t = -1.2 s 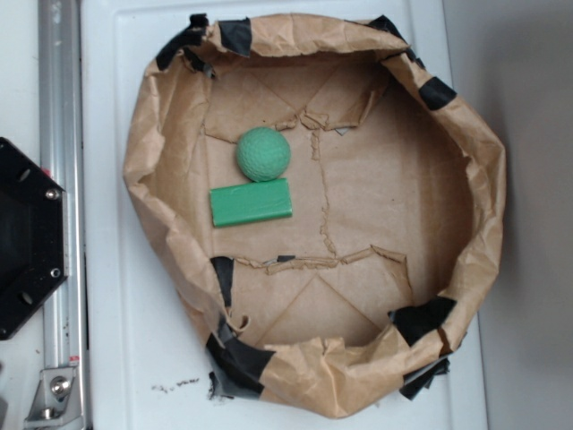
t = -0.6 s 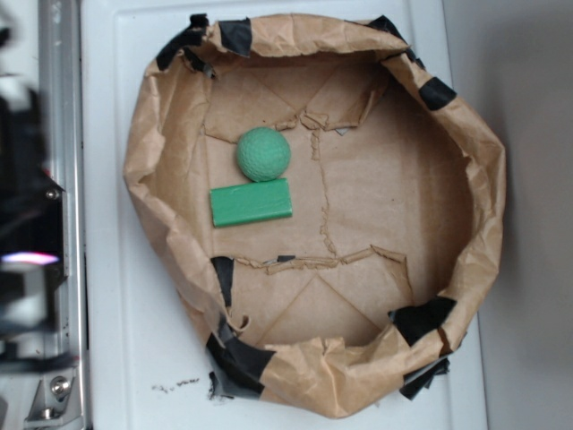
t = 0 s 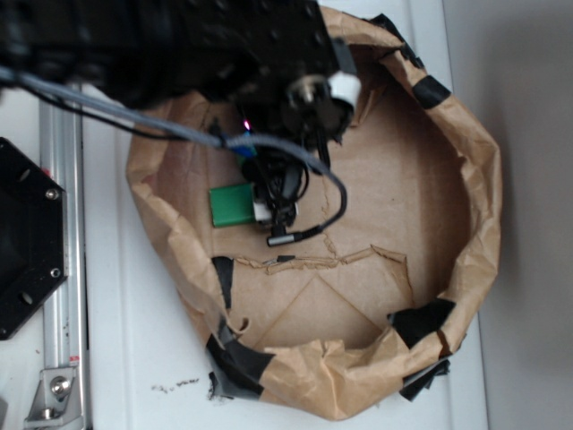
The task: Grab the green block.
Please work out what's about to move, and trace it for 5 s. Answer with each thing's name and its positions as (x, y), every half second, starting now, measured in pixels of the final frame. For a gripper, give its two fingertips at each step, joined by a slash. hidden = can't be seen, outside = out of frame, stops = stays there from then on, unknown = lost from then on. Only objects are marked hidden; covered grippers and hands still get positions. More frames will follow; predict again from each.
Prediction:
green block: (252, 202) (252, 206) (257, 217) (266, 228) (268, 228) (271, 229) (277, 231) (274, 234) (292, 221) (338, 192) (338, 203)
green dimpled ball: hidden hidden (244, 182) (250, 180) (261, 180) hidden hidden hidden hidden hidden hidden
black robot gripper: (276, 190)/(281, 112) (269, 198)/(275, 143) (246, 204)/(254, 157) (206, 225)/(216, 122) (221, 233)/(230, 124) (246, 246)/(260, 152) (261, 257)/(277, 189) (258, 255)/(271, 209) (273, 241)/(283, 196) (312, 214)/(320, 166) (314, 225)/(322, 178)

